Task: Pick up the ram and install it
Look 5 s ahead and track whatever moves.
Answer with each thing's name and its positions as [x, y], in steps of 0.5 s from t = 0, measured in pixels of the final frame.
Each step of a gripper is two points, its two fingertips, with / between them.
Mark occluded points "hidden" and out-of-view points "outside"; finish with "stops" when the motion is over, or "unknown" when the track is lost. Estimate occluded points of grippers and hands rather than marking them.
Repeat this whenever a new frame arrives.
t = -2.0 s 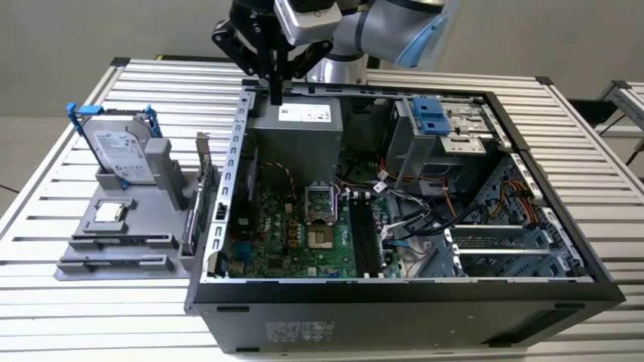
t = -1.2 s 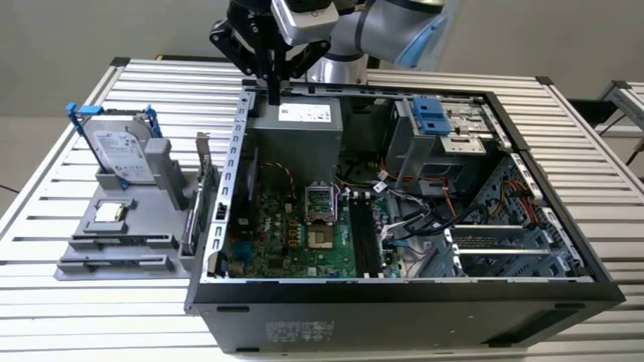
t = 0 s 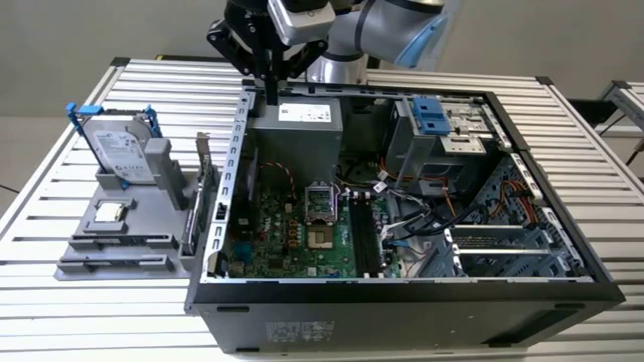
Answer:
gripper: [274, 100]/[274, 100] [273, 100]/[273, 100] [270, 100]/[270, 100] [267, 100]/[267, 100] [264, 100]/[264, 100] [262, 100]/[262, 100] [260, 100]/[260, 100] [258, 100]/[258, 100] stops

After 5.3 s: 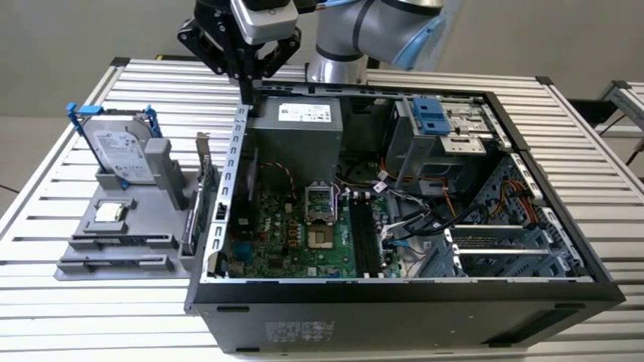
gripper: [252, 100]/[252, 100] [250, 100]/[250, 100] [249, 100]/[249, 100] [247, 100]/[247, 100] [246, 100]/[246, 100] [244, 100]/[244, 100] [241, 100]/[241, 100] [238, 100]/[238, 100] [234, 100]/[234, 100] [231, 100]/[231, 100] [227, 99]/[227, 99]

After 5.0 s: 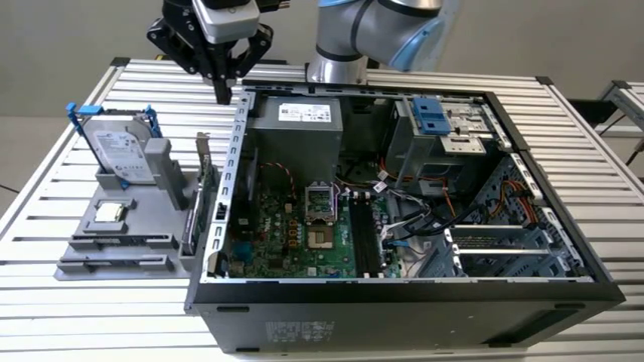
gripper: [227, 99]/[227, 99] [224, 99]/[224, 99] [221, 99]/[221, 99] [218, 99]/[218, 99] [214, 99]/[214, 99] [211, 99]/[211, 99] [209, 99]/[209, 99] [206, 99]/[206, 99] [204, 99]/[204, 99] stops

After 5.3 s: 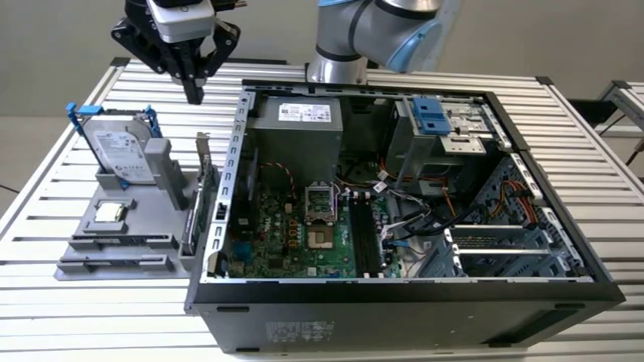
gripper: [199, 99]/[199, 99] [196, 99]/[196, 99] [192, 99]/[192, 99] [184, 99]/[184, 99] [179, 99]/[179, 99] [175, 99]/[175, 99] [170, 99]/[170, 99] [163, 99]/[163, 99] [157, 99]/[157, 99] [152, 99]/[152, 99] [148, 98]/[148, 98]

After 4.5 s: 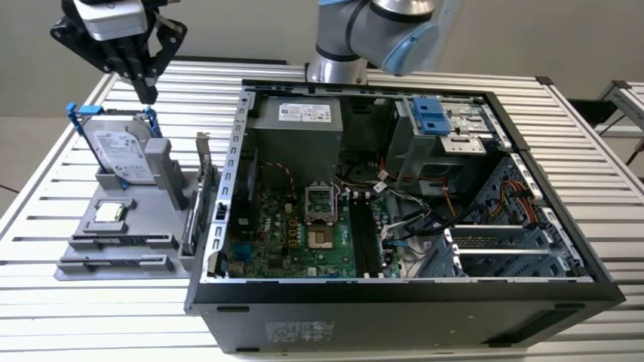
gripper: [152, 99]/[152, 99] [148, 98]/[148, 98] [145, 98]/[145, 98] [141, 98]/[141, 98] [137, 98]/[137, 98] [133, 98]/[133, 98] [129, 98]/[129, 98] [125, 98]/[125, 98] [121, 98]/[121, 98] [116, 97]/[116, 97] [110, 97]/[110, 97]

